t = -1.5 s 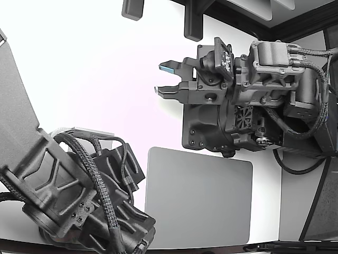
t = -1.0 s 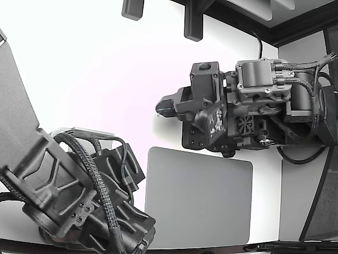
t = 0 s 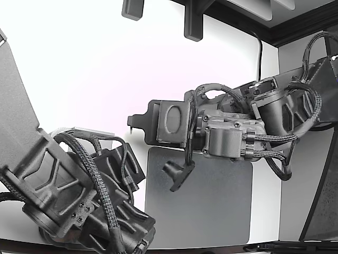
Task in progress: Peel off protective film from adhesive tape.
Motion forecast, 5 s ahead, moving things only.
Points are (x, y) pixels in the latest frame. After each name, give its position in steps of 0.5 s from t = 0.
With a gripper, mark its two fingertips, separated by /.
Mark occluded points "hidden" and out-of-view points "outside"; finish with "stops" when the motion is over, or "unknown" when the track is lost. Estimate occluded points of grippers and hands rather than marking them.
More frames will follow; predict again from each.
right gripper: (128, 121)/(131, 123) (124, 122)/(127, 125) (121, 124)/(124, 127) (120, 126)/(123, 130) (119, 127)/(122, 130) stops

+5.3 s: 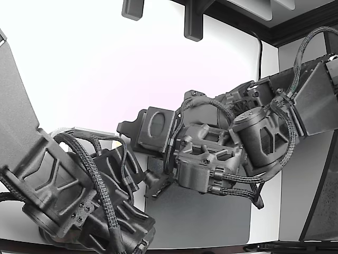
right gripper: (117, 128)/(120, 131) (118, 128)/(121, 131) (118, 129)/(121, 132) (118, 131)/(121, 134) (119, 133)/(122, 135) (119, 135)/(122, 137) (119, 136)/(122, 138) (118, 136)/(121, 139) (118, 137)/(122, 139) (121, 137)/(125, 139) (132, 120)/(134, 127)

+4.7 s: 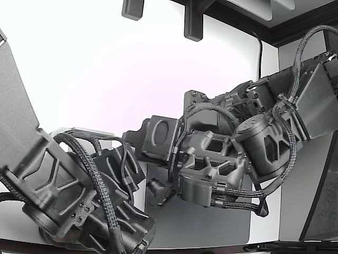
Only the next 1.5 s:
right gripper: (123, 137)/(126, 139) (139, 108)/(140, 119) (156, 80)/(154, 98) (172, 52)/(168, 77)

